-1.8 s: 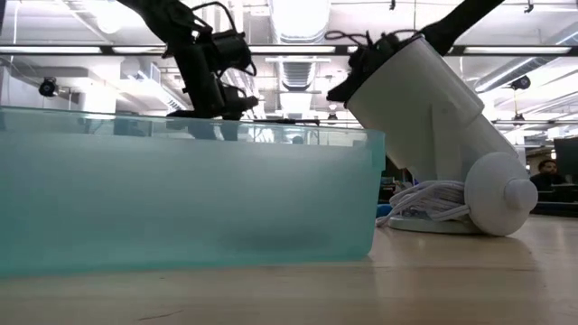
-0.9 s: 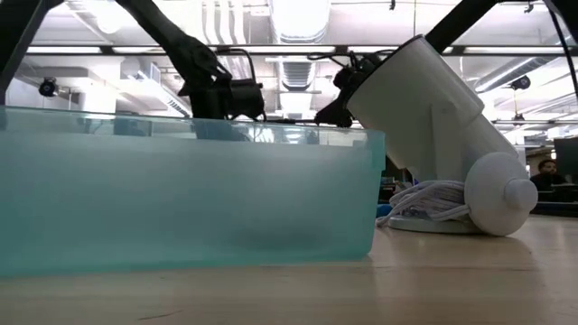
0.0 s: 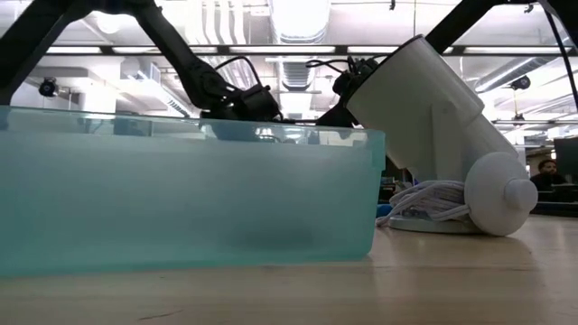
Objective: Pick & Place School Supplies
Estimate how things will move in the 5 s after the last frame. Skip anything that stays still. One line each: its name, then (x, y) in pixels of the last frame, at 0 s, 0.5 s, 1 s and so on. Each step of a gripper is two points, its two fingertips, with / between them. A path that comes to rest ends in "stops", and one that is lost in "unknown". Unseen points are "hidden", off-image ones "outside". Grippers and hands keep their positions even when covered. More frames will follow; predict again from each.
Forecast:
robot's left gripper: (273, 211)/(287, 204) (295, 204)/(307, 194) (304, 167)/(314, 154) (258, 160)/(272, 151) (252, 189)/(268, 182) stops
robot's right gripper: (316, 120)/(315, 125) (318, 123)/(316, 127) (317, 125)/(315, 130) (313, 169)/(312, 172) (307, 178)/(307, 182) (308, 184)/(309, 188) (302, 183)/(304, 186) (310, 190)/(309, 190) (302, 183)/(301, 184) (302, 171)/(301, 172) (308, 158)/(307, 160)

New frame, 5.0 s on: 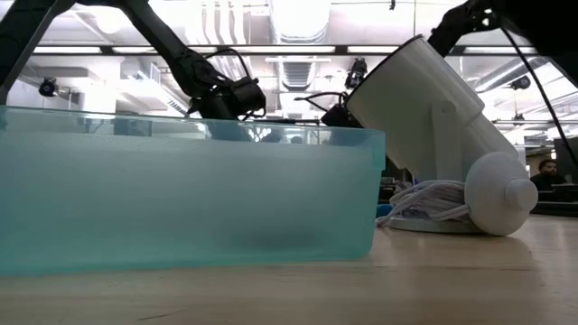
robot's right gripper: (308, 158)/(307, 160) (319, 153)/(319, 154) (323, 149)/(322, 150) (316, 111)/(315, 112) (301, 98)/(299, 99) (286, 125)/(285, 126) (284, 145)/(283, 146) (286, 157)/(285, 159) (293, 160)/(292, 163) (301, 180)/(301, 182) (301, 175)/(299, 175)

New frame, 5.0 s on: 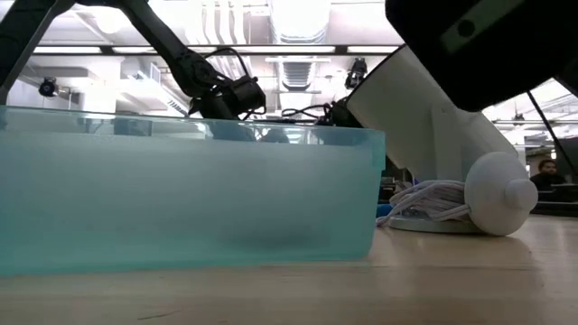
robot's left gripper: (258, 191)/(272, 182) (258, 191)/(272, 182) (258, 191)/(272, 182) (257, 191)/(272, 183) (257, 192)/(272, 184) (263, 190)/(277, 181) (276, 198)/(290, 188) (271, 201)/(285, 191) (282, 207)/(296, 196) (286, 205)/(294, 198) (288, 203)/(294, 198)
robot's right gripper: (301, 175)/(299, 175) (314, 201)/(314, 202) (303, 199)/(304, 200) (303, 200)/(305, 202) (308, 204)/(309, 205) (321, 207)/(322, 208) (320, 205)/(321, 205) (322, 206)/(323, 207) stops

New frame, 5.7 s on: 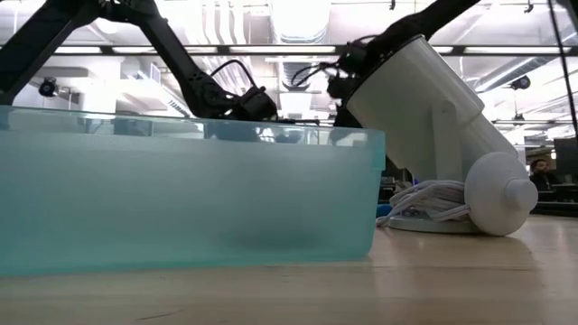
small yellow-tan box: hidden hidden hidden hidden (225, 115) (190, 109) (106, 111) (81, 131) hidden hidden hidden
robot's left gripper: (294, 195)/(299, 191) (295, 173)/(297, 171) (293, 138)/(295, 136) (261, 104)/(263, 102) (227, 102)/(230, 100) (176, 93)/(179, 91) (88, 90)/(92, 90) (78, 107)/(83, 107) (93, 141)/(98, 141) (88, 155)/(96, 155) (84, 154)/(97, 154)
robot's right gripper: (328, 139)/(330, 140) (333, 124)/(334, 126) (324, 121)/(325, 123) (333, 95)/(333, 97) (366, 51)/(365, 53) (374, 34)/(373, 36) (371, 41)/(370, 42) (368, 44)/(367, 46) (371, 38)/(370, 40) stops

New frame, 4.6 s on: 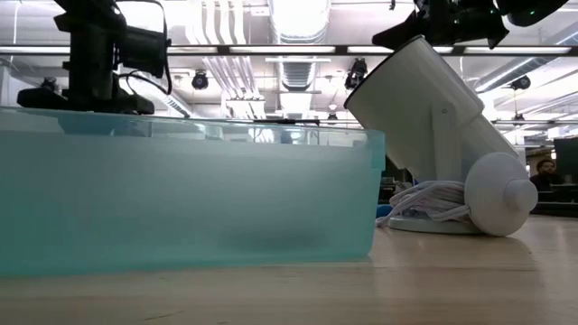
robot's left gripper: (86, 156)/(95, 156) (80, 154)/(95, 154) (57, 151)/(73, 152) (59, 150)/(76, 151) (133, 133)/(146, 127) (203, 98)/(208, 85) (227, 113)/(224, 104) (214, 135)/(209, 131) (228, 172)/(221, 169) (215, 203)/(204, 203) (230, 207)/(223, 209)

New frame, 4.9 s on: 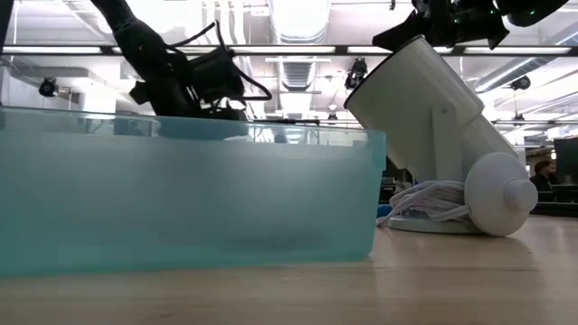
robot's left gripper: (228, 206)/(221, 208) (244, 208)/(242, 210) (258, 209)/(258, 212) (266, 185)/(269, 187) (282, 125)/(289, 120) (265, 131)/(272, 126) (248, 172)/(255, 167) (254, 158)/(260, 153) (248, 154)/(252, 146) (241, 164)/(246, 156) (235, 179)/(241, 171)
robot's right gripper: (371, 40)/(370, 43) (371, 41)/(370, 43) (374, 53)/(373, 55) (377, 61)/(376, 63) (350, 84)/(349, 85) (314, 115)/(313, 117) (303, 130)/(302, 131) (294, 121)/(293, 123) (279, 138)/(279, 139) (276, 159)/(276, 160) (268, 164)/(268, 166)

